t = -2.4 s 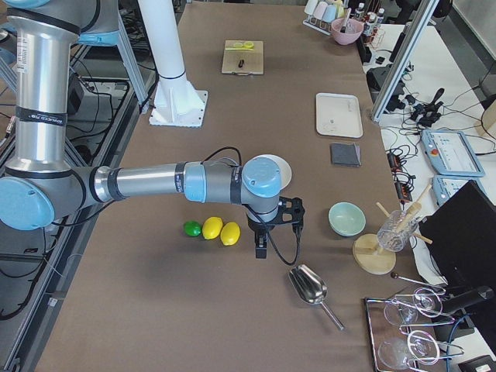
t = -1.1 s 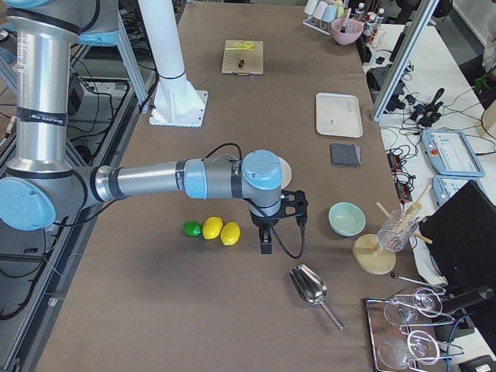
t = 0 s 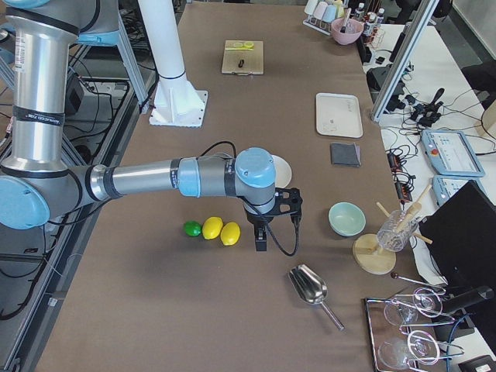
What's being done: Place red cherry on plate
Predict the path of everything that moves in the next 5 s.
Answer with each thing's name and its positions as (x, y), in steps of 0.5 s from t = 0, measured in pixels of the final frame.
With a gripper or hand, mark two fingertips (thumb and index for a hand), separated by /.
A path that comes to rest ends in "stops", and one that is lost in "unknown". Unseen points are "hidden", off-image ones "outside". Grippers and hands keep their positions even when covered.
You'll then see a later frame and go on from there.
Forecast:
round white plate: (269, 173) (269, 173) (269, 173) (269, 173) (269, 173) (269, 173) (269, 173) (273, 158) (277, 136) (273, 122) (268, 108)
left gripper: (261, 251)/(261, 247) (264, 239)/(264, 235) (267, 226)/(267, 222) (270, 214)/(270, 210) (273, 205)/(273, 200) (274, 198)/(274, 193) (271, 198)/(271, 193) (273, 183)/(273, 179) (276, 160)/(276, 156) (271, 144)/(271, 139) (266, 127)/(266, 123)
hand on the left: outside outside outside (439, 31)/(434, 35) (456, 33)/(452, 37) (470, 34)/(465, 38) outside outside (467, 42)/(462, 45) (463, 43)/(458, 46) (459, 43)/(454, 46)

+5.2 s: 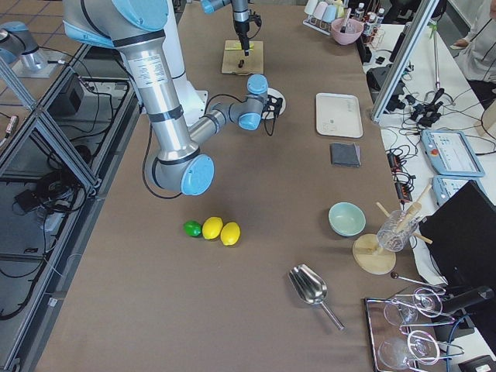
dark red cherry: (241, 64) (241, 64) (241, 64) (241, 64) (241, 64) (240, 64) (239, 64) (239, 64) (240, 64) (244, 70) (250, 85)
left gripper: (264, 122)/(264, 118) (263, 123)/(263, 119) (261, 125)/(261, 121) (260, 126)/(260, 122) (260, 126)/(260, 121) (259, 123)/(260, 119) (259, 120)/(260, 116) (259, 120)/(260, 116) (260, 121)/(261, 117) (259, 131)/(260, 127) (256, 154)/(257, 150)
right gripper: (246, 56)/(246, 53) (247, 58)/(247, 55) (247, 60)/(247, 57) (247, 62)/(247, 59) (248, 64)/(247, 61) (245, 64)/(244, 61) (242, 65)/(242, 62) (242, 65)/(242, 62) (243, 65)/(243, 63) (247, 71)/(247, 68) (254, 85)/(254, 83)

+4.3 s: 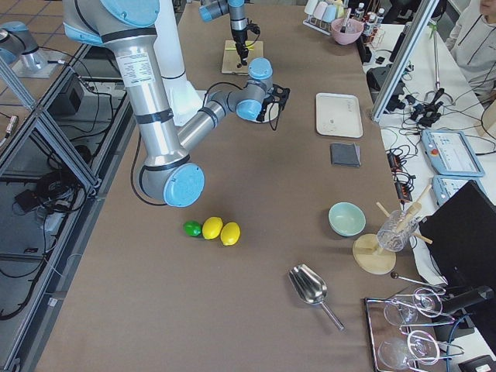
dark red cherry: (241, 64) (248, 79) (255, 94) (258, 102) (259, 107) (261, 112) stops
left gripper: (260, 122)/(261, 119) (257, 145)/(258, 141) (254, 168)/(256, 164) (255, 182)/(256, 178) (258, 192)/(258, 188) (260, 202)/(260, 198) (264, 224)/(264, 220) (266, 241)/(266, 237) (264, 249)/(264, 245) (262, 253)/(262, 249) (260, 255)/(260, 251)
right gripper: (244, 65)/(244, 63) (251, 80)/(251, 78) (258, 95)/(258, 93) (268, 88)/(268, 85) (278, 74)/(278, 71) (289, 61)/(288, 58) outside outside outside outside outside
hand on the left: outside outside outside outside outside outside outside (450, 28)/(446, 32) (470, 29)/(470, 36) (451, 24)/(449, 30) (434, 20)/(429, 26)
hand on the right: outside outside outside outside outside (477, 37)/(473, 43) outside outside (454, 43)/(449, 46) (458, 46)/(453, 50) (460, 51)/(455, 55)

